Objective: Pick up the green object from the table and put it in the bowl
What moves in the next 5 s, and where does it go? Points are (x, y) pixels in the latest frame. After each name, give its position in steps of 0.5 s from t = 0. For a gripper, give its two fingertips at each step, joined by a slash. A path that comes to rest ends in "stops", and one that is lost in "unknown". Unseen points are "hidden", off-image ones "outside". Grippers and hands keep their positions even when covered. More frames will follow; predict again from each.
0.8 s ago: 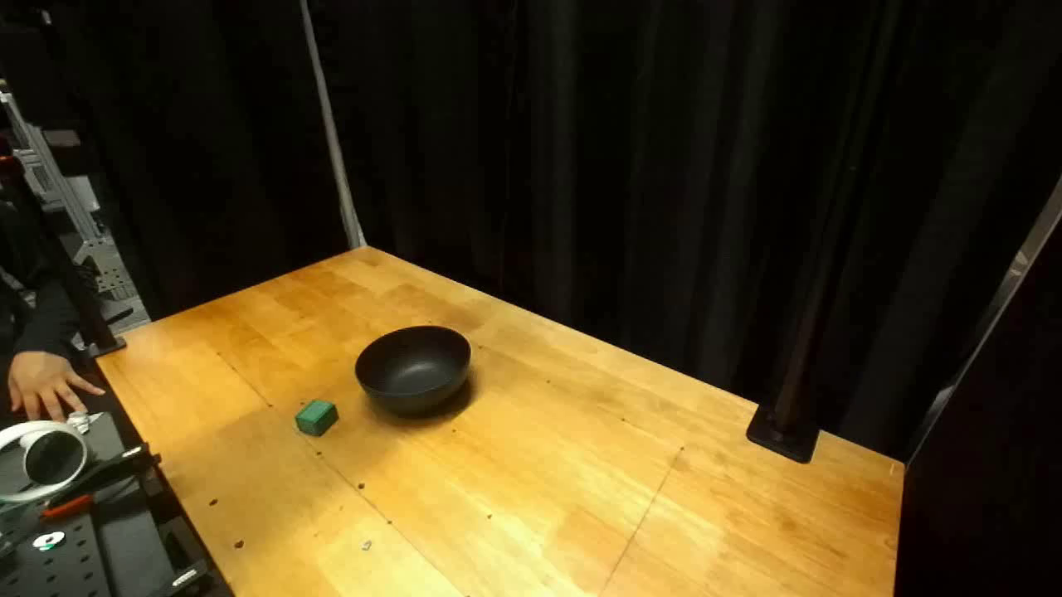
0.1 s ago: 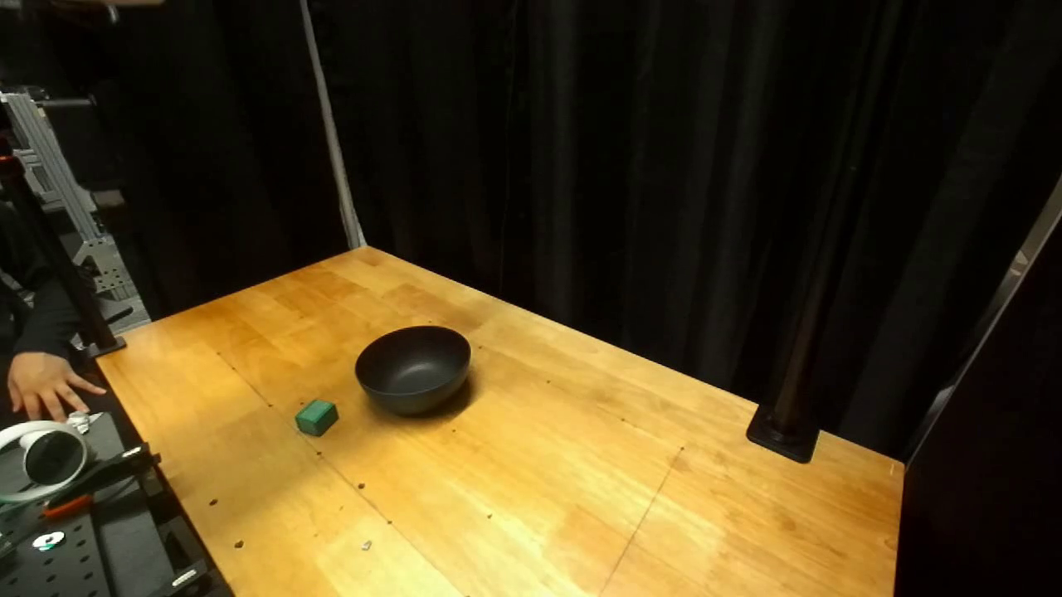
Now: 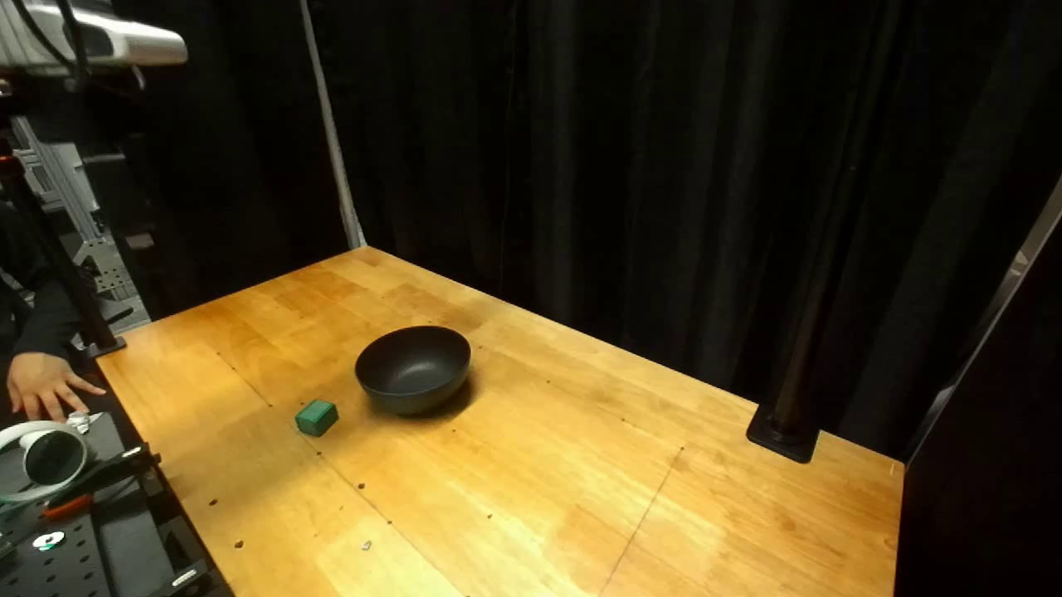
green block: (317, 418) (317, 418) (317, 418) (317, 418) (317, 418) (318, 417) (325, 380) (339, 337) (373, 316) (409, 357) (435, 388)
gripper: (156, 268)/(150, 249) (250, 323)/(237, 301) (284, 396)/(272, 367) (291, 445)/(282, 409) (309, 443)/(300, 408) (321, 437)/(313, 412) (322, 426)/(317, 405) (344, 342)/(338, 326) (374, 317)/(367, 304) (350, 332)/(340, 310) (306, 346)/(293, 320)

